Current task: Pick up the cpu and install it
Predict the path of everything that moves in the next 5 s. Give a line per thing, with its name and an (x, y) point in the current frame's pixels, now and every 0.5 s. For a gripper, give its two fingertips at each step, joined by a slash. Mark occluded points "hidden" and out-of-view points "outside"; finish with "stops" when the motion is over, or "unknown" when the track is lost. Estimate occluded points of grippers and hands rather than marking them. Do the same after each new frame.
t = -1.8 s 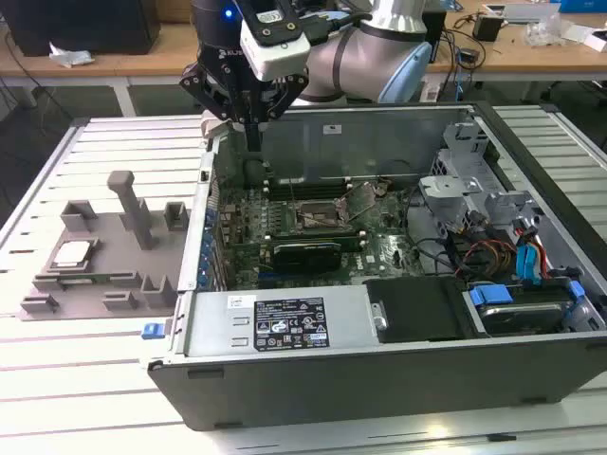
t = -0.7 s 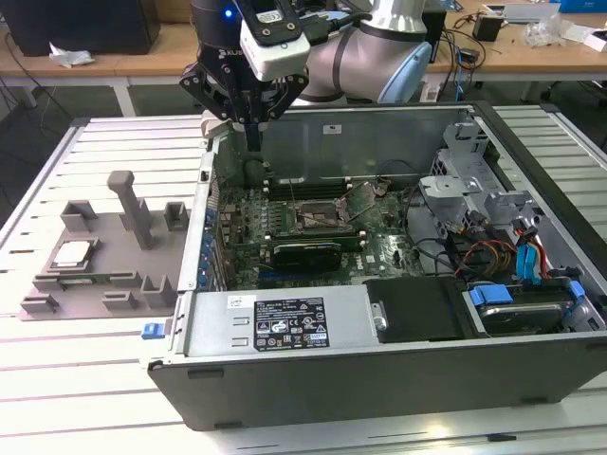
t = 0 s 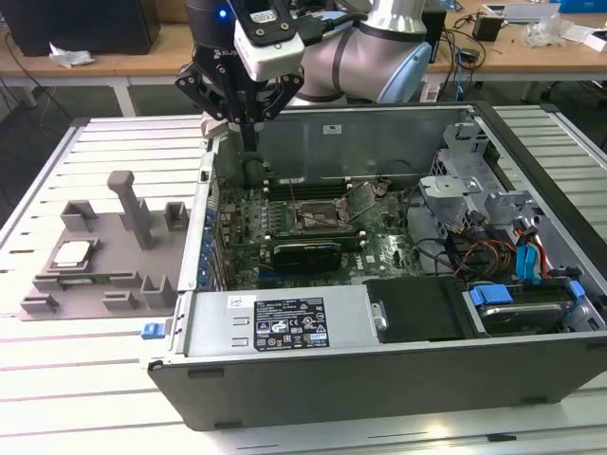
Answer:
gripper: (253, 148)/(253, 148) (250, 148)/(250, 148) (248, 148)/(247, 148) (244, 148)/(243, 148) (238, 148)/(238, 148) (233, 148)/(233, 148) (229, 148)/(228, 148) (224, 148)/(224, 148) (217, 148)/(216, 148) (207, 149)/(207, 149) (196, 149)/(195, 149)

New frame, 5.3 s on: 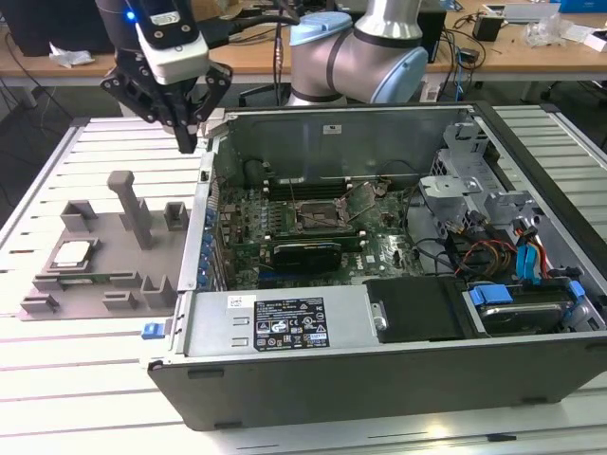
gripper: (191, 149)/(191, 149) (183, 149)/(183, 149) (172, 149)/(172, 149) (165, 149)/(165, 149) (157, 150)/(157, 150) (147, 150)/(147, 150) (138, 150)/(137, 150) (130, 151)/(129, 151) (109, 163)/(109, 163) (98, 170)/(97, 170) (88, 176)/(87, 176)

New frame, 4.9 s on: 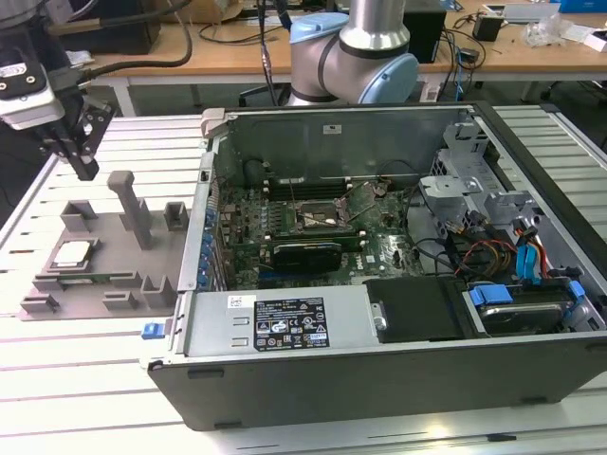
gripper: (91, 174)/(90, 174) (80, 179)/(79, 179) (71, 186)/(70, 186) (63, 194)/(63, 194) (58, 200)/(58, 200) (56, 204)/(55, 204) (56, 204)/(55, 204) (56, 204)/(55, 204) (57, 208)/(57, 208) (59, 214)/(59, 214) (59, 219)/(58, 219)

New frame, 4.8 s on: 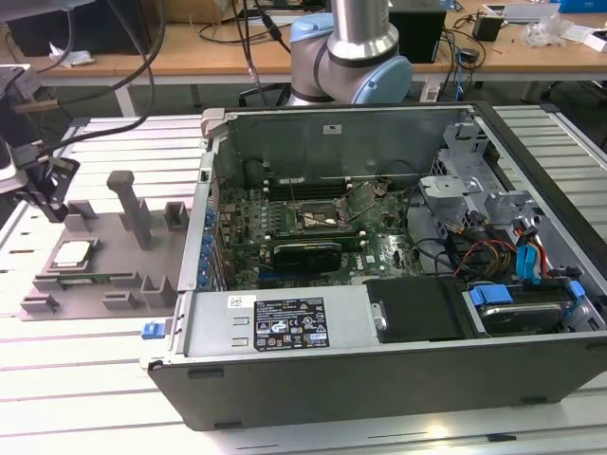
gripper: (59, 217)/(59, 217) (58, 224)/(58, 224) (60, 230)/(59, 230) (63, 234)/(62, 234) (66, 240)/(65, 240) (66, 245)/(66, 245) (66, 245)/(66, 245) (73, 245)/(59, 245) (81, 245)/(51, 244) (84, 247)/(50, 247) (87, 249)/(54, 249)

